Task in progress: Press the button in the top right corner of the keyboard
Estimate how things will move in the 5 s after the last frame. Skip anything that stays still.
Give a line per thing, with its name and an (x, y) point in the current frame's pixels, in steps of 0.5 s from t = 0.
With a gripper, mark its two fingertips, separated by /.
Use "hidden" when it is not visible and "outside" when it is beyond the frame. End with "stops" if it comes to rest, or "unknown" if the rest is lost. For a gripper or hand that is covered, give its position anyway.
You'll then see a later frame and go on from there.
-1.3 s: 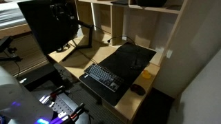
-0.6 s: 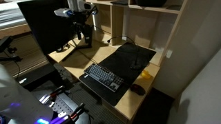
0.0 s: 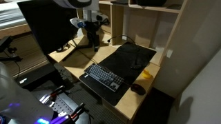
gripper: (97, 52)/(92, 47) (113, 61)/(110, 55) (113, 65)/(113, 58) (118, 69)/(119, 62) (118, 75)/(121, 69) (120, 76)/(123, 70) (125, 80)/(130, 73) stops

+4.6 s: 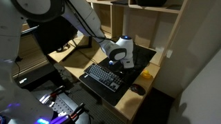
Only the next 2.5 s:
gripper: (124, 80)/(129, 74) (123, 80)/(129, 73) (123, 80)/(129, 74) (123, 80)/(129, 74) (124, 80)/(129, 75) (128, 81)/(134, 73)

